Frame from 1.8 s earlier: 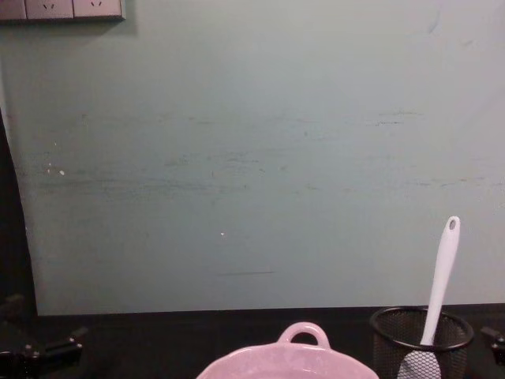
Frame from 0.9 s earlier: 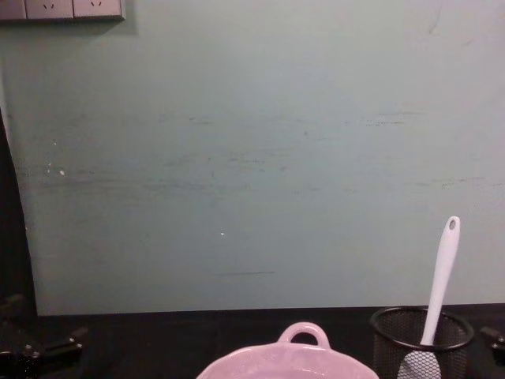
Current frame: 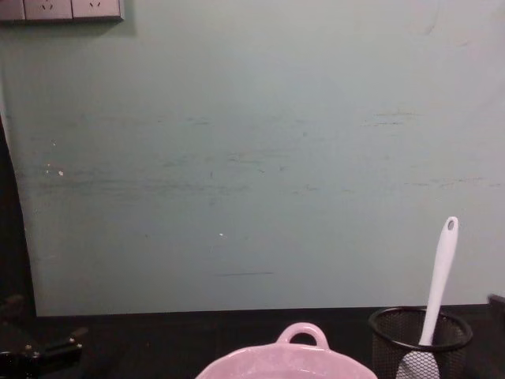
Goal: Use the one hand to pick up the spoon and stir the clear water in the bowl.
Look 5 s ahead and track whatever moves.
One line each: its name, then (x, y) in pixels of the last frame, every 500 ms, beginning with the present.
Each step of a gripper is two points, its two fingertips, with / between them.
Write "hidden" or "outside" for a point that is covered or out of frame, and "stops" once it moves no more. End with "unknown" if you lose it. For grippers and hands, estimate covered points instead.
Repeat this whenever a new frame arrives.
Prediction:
white silicone spatula: (432, 319) (432, 319) (432, 319) (432, 319) (430, 317) (432, 303) (423, 222) (414, 172) stops
robot's right gripper: (498, 306)/outside (440, 272)/(483, 267) (425, 232)/(459, 246) (428, 227)/(454, 241) (433, 226)/(443, 232) (437, 209)/(442, 210) (416, 127)/(420, 127) (401, 65)/(405, 65) stops

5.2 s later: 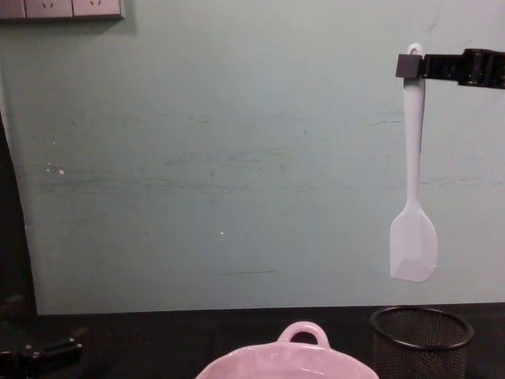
white silicone spatula: (413, 170) (385, 184) (356, 198) (320, 236) (275, 310) (248, 328) (266, 309) (296, 316) (298, 311) (283, 300) (270, 293)
robot's right gripper: (402, 67)/(406, 67) (402, 67)/(406, 67) (393, 74)/(397, 74) (289, 127)/(294, 127) (257, 202)/(261, 201) (229, 226)/(234, 224) (246, 211)/(250, 209) (295, 217)/(299, 215) (263, 221)/(268, 219) (223, 211)/(228, 210) (268, 195)/(272, 194)

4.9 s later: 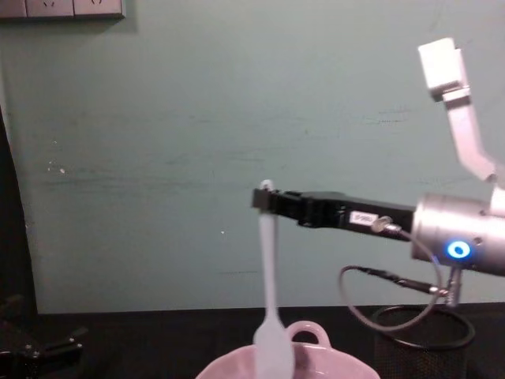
white silicone spatula: (271, 291) (265, 302) (260, 314) (240, 309) (287, 309) (297, 320) (240, 320) (249, 297) (298, 294) (286, 308) (249, 309)
robot's right gripper: (254, 198)/(258, 197) (300, 205)/(304, 204) (271, 214)/(275, 213) (225, 209)/(230, 208) (276, 202)/(280, 201) (282, 220)/(286, 218) (226, 217)/(231, 216) (236, 201)/(241, 200) (295, 199)/(299, 198) (292, 206)/(296, 205) (234, 211)/(239, 210)

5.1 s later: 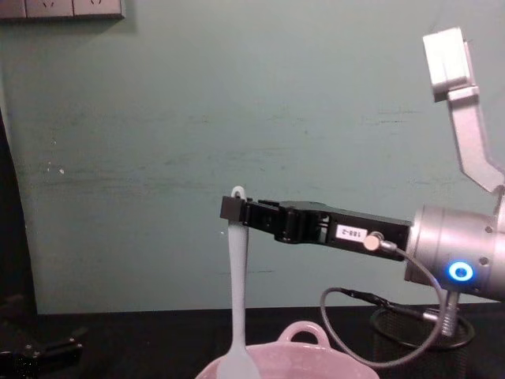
white silicone spatula: (238, 307) (264, 291) (308, 293) (289, 323) (249, 317) (277, 304) (302, 310) (264, 319) (252, 304) (276, 297) (289, 309)
robot's right gripper: (227, 206)/(232, 206) (254, 197)/(259, 196) (296, 198)/(300, 198) (275, 223)/(280, 221) (230, 222)/(235, 221) (262, 209)/(267, 208) (297, 213)/(301, 213) (256, 217)/(261, 216) (230, 208)/(235, 207) (285, 197)/(289, 197) (295, 210)/(300, 209)

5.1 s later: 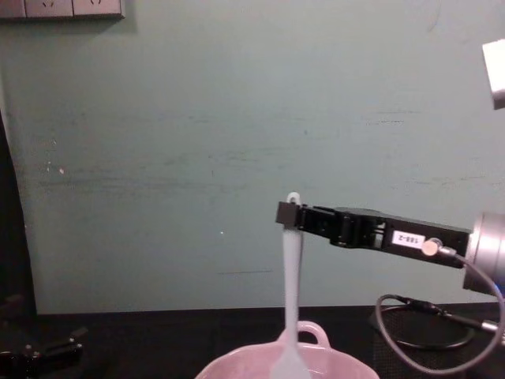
white silicone spatula: (292, 311) (295, 257) (376, 183) (432, 220) (430, 289) (436, 307) (441, 322) (443, 327) stops
robot's right gripper: (283, 211)/(287, 211) (285, 163)/(290, 163) (390, 70)/(395, 71) (444, 121)/(449, 122) (441, 192)/(445, 194) (454, 224)/(457, 227) (457, 230)/(462, 235) (453, 229)/(468, 246) (454, 233)/(477, 262) outside outside

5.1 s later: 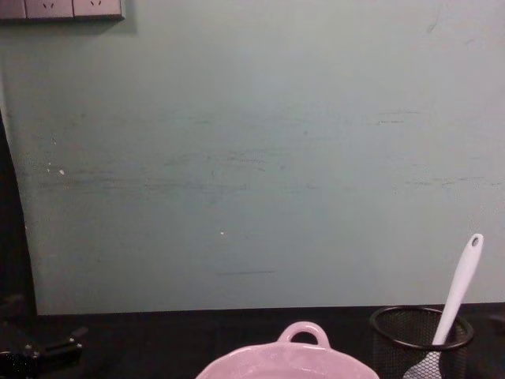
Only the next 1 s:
robot's right gripper: (500, 324)/outside (487, 331)/outside (486, 330)/outside

